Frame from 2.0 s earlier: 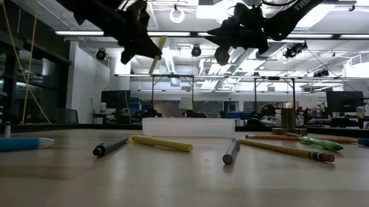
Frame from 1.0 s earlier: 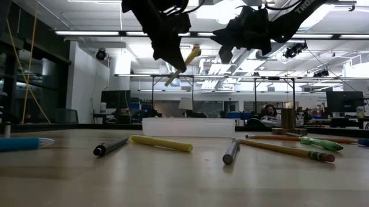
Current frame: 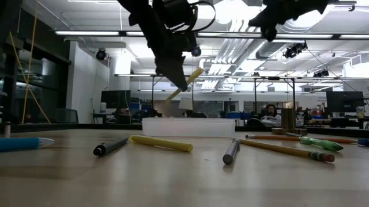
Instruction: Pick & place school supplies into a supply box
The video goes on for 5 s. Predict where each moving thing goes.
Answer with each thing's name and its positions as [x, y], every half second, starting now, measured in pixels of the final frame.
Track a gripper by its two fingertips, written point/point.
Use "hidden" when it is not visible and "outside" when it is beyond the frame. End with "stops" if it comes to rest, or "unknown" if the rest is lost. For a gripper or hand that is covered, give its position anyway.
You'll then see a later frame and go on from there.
yellow pen: [183, 86] [184, 94] [184, 102] [184, 107] [185, 111] [185, 111] [186, 110] hidden hidden hidden hidden
robot's left gripper: [186, 90]/[186, 89] [184, 105]/[185, 104] [183, 108]/[183, 108] [181, 116]/[181, 116] [182, 117]/[183, 117] [182, 117]/[183, 117] [182, 116]/[183, 117] [182, 116]/[183, 116] [183, 104]/[184, 104] [172, 71]/[175, 68] [148, 65]/[150, 61]
robot's right gripper: [248, 21]/[248, 21] [267, 15]/[267, 16] [270, 28]/[269, 28] [269, 29]/[269, 29] [269, 27]/[269, 28] [268, 26]/[268, 26] stops

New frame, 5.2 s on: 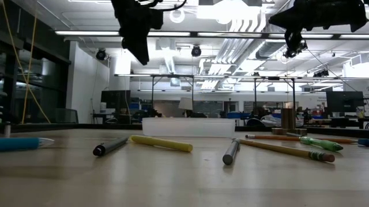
robot's left gripper: [145, 63]/[147, 60] [141, 51]/[143, 46] [131, 45]/[134, 38] [123, 54]/[125, 46] [119, 68]/[121, 59] [114, 81]/[116, 73] [113, 81]/[113, 74] [102, 63]/[100, 53] [93, 61]/[89, 51] [89, 71]/[86, 61] [89, 73]/[85, 64]
robot's right gripper: [269, 19]/[269, 19] [269, 14]/[269, 14] [269, 12]/[269, 12] [269, 15]/[269, 15] [267, 36]/[267, 36] [265, 49]/[265, 49] [268, 59]/[268, 59] [272, 64]/[272, 64] [278, 70]/[281, 72] [282, 93]/[288, 96] [291, 114]/[299, 114]

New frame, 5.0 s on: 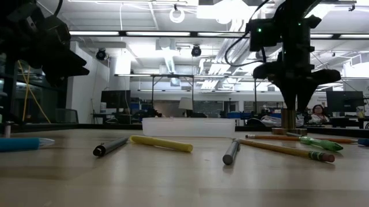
dark pen: [296, 135] [296, 135] [296, 135] [296, 135] [297, 135] [299, 135] [300, 135] [282, 121] [252, 88] [230, 34] hidden
robot's right gripper: [291, 114]/[299, 114] [289, 122]/[297, 122] [288, 123]/[296, 123] [292, 135]/[301, 135] [290, 142]/[298, 142] [293, 147]/[301, 146] [296, 146]/[297, 146] [281, 132]/[281, 132] [243, 88]/[243, 88] [227, 19]/[227, 19] outside

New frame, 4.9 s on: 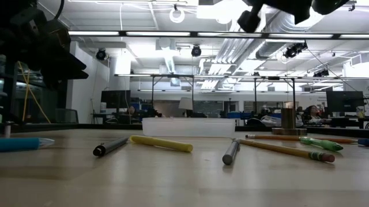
dark pen: hidden hidden hidden hidden [199, 49] [187, 60] [185, 77] [188, 101] [191, 117] [192, 120] [188, 131]
robot's right gripper: outside outside outside outside [198, 39]/[198, 39] [180, 57]/[180, 57] [180, 77]/[180, 77] [184, 102]/[184, 102] [189, 122]/[189, 122] stops

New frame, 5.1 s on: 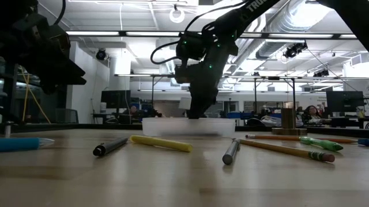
yellow pencil with green ferrule: [285, 149] [285, 149] [285, 149] [285, 149] [285, 149] [285, 149] [285, 149] [285, 149] [286, 149] [290, 149] [298, 148]
robot's left gripper: [86, 83]/[84, 74] [85, 83]/[84, 74] [84, 83]/[81, 73] [83, 85]/[80, 76] [77, 89]/[74, 80] [76, 91]/[73, 82] [77, 90]/[74, 81] [77, 90]/[73, 81] [73, 89]/[68, 80] stops
robot's right gripper: [189, 122]/[190, 123] [189, 103]/[190, 105] [218, 81]/[218, 85] [230, 76]/[229, 80] [242, 70]/[241, 75] [253, 63]/[252, 68] [255, 57]/[259, 62] [237, 61]/[246, 64] [254, 129]/[264, 128] [251, 149]/[262, 149] [259, 154]/[262, 153]

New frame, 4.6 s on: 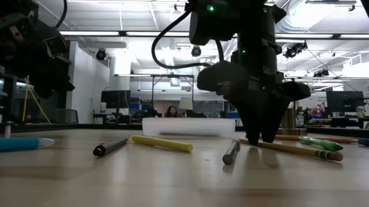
yellow pencil with green ferrule: [290, 149] [300, 147] [300, 147] [289, 136] [256, 96] [217, 43] [190, 12] hidden hidden hidden hidden
robot's left gripper: [73, 90]/[68, 80] [73, 90]/[68, 81] [73, 90]/[68, 81] [73, 90]/[68, 81] [75, 87]/[70, 78] [75, 87]/[70, 77] [83, 70]/[78, 57] [87, 60]/[82, 46] [87, 59]/[82, 45] [89, 54]/[83, 40] [89, 54]/[83, 40]
robot's right gripper: [251, 149]/[261, 149] [262, 158]/[263, 157] [264, 159]/[264, 159] [254, 134]/[254, 134] [238, 103]/[238, 103] [204, 39]/[204, 40] [178, 6]/[178, 6] outside outside outside outside

